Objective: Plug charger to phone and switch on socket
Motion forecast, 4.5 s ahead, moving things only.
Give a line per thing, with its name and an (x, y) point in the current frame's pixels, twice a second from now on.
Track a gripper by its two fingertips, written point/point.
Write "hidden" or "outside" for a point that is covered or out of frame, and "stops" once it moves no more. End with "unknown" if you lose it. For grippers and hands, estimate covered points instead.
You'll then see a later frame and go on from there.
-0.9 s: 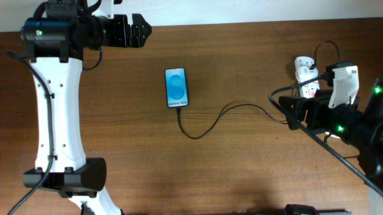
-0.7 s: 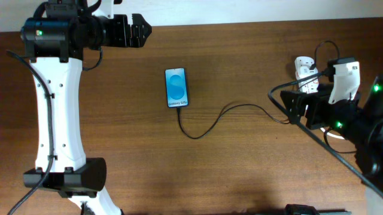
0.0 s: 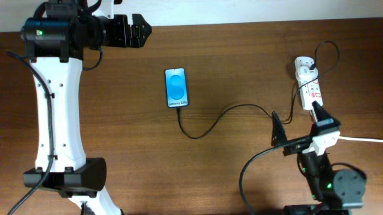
robot's left gripper: (119, 30)/(150, 30) (119, 30)/(150, 30) (119, 30)/(150, 30) (119, 30)/(150, 30) (119, 30)/(150, 31) (109, 60)/(142, 62) (106, 103)/(140, 112) (112, 131)/(143, 140) stops
robot's right gripper: (274, 112)/(312, 102) (268, 126)/(303, 118) (263, 131)/(295, 124) stops

